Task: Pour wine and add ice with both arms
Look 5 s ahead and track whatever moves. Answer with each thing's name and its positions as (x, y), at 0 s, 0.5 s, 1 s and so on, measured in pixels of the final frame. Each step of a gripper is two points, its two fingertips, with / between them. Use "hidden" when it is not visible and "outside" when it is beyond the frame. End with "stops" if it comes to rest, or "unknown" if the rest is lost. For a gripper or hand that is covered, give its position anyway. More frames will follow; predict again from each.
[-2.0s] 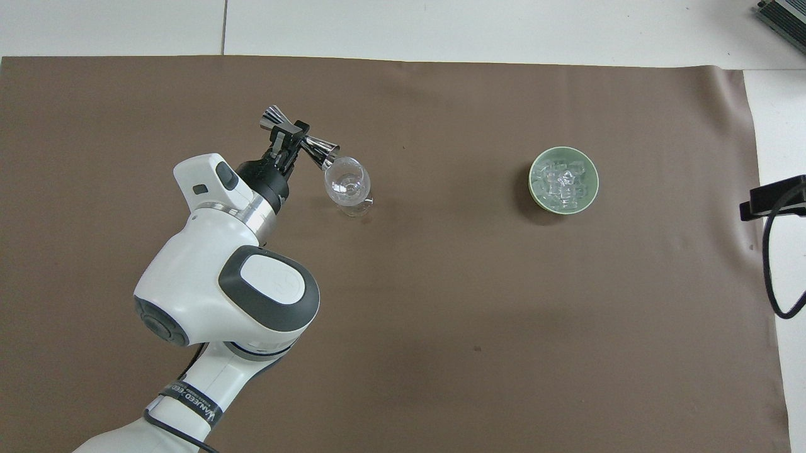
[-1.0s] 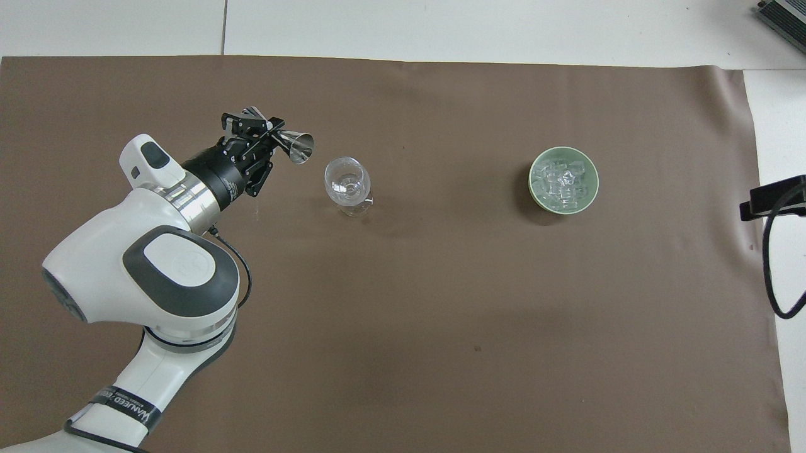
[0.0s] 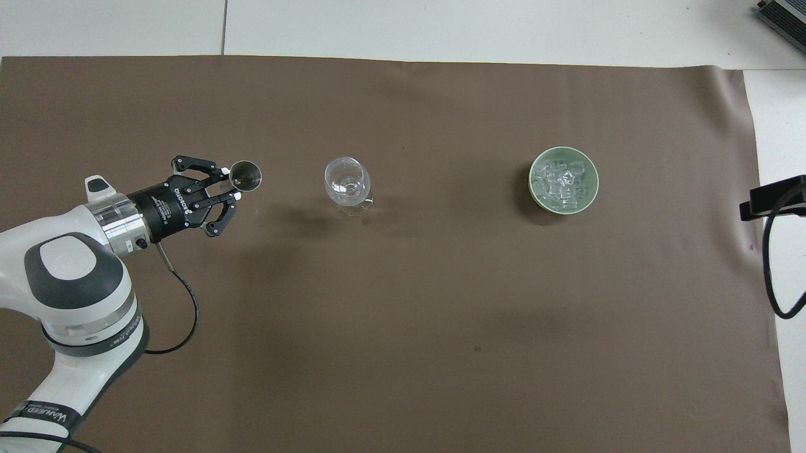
steel jigger: (241, 180) (208, 194) (181, 204) (178, 207) (177, 208) (175, 205) stops
robot's left gripper: (241, 168)/(247, 179) (211, 186)/(216, 196) (186, 197)/(190, 207) (183, 201)/(187, 211) (188, 200)/(191, 210) (180, 197)/(184, 207) (182, 192)/(187, 201) (181, 187)/(185, 196) (182, 187)/(187, 197) stops
robot's right gripper: outside/(750, 210) outside/(754, 210) outside/(753, 210) (739, 200)/(673, 195) (625, 189)/(575, 185) (602, 183)/(556, 180) (592, 179)/(553, 176) (589, 173)/(552, 169) (579, 172)/(549, 166) (573, 174)/(544, 169) (571, 175)/(547, 170)

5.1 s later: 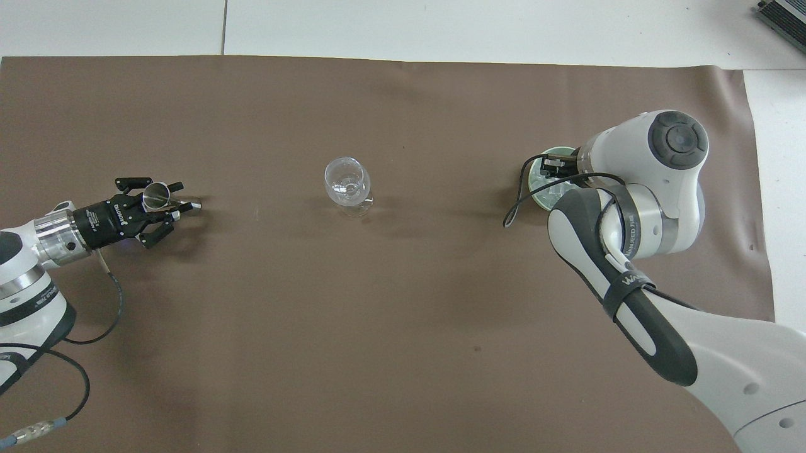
clear ice cube: hidden hidden (558, 157) (517, 140) (432, 136) hidden hidden hidden hidden hidden hidden
robot's left gripper: (180, 184)/(189, 202) (161, 175)/(179, 215) (116, 173)/(131, 216) (65, 144)/(76, 196) (35, 120)/(38, 179) (34, 114)/(18, 171) (65, 127)/(23, 169) (65, 167)/(2, 187) (100, 185)/(31, 193) (100, 201)/(29, 206) (88, 205)/(16, 207)
robot's right gripper: (570, 175)/(547, 170) (566, 175)/(552, 172) (578, 159)/(563, 156) (521, 134)/(505, 128) (439, 130)/(423, 123) (376, 140)/(358, 134) (350, 148)/(331, 143) (341, 153)/(323, 150) (349, 159)/(331, 156) (354, 166)/(338, 163) (351, 168)/(334, 165)

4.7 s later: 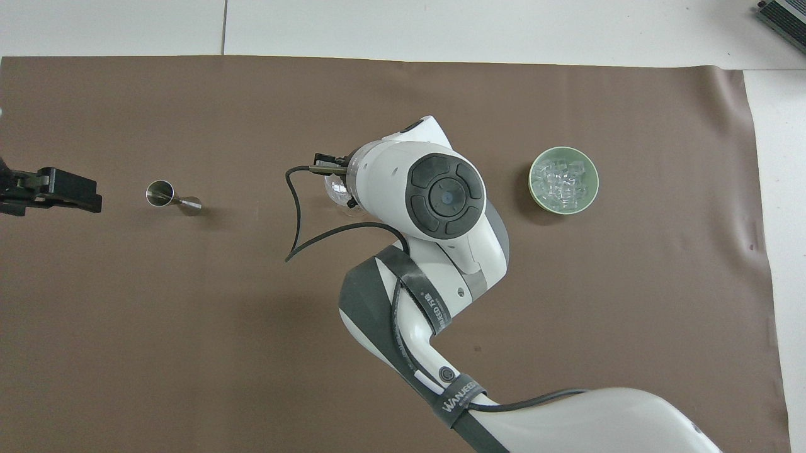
robot's left gripper: (91, 202)/(19, 206) (86, 205)/(14, 207) (75, 204)/(1, 207) (66, 205)/outside stops
robot's right gripper: (354, 166)/(338, 163) (348, 170)/(331, 167) (348, 169)/(331, 166) (351, 169)/(331, 165) (352, 167)/(330, 163) (397, 142)/(365, 137) (600, 143)/(541, 143) (716, 164)/(647, 170) (740, 169)/(670, 173) (778, 182)/(706, 184) (786, 186)/(713, 186)

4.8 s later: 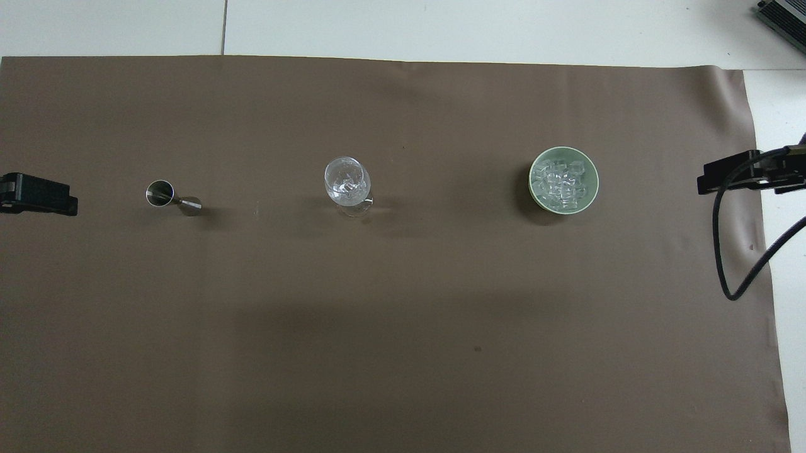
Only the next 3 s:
robot's right gripper: (779, 183)/(706, 184) (790, 189)/(717, 189) outside/(761, 213) outside/(763, 228) outside/(757, 228) outside/(755, 228) outside/(746, 228)

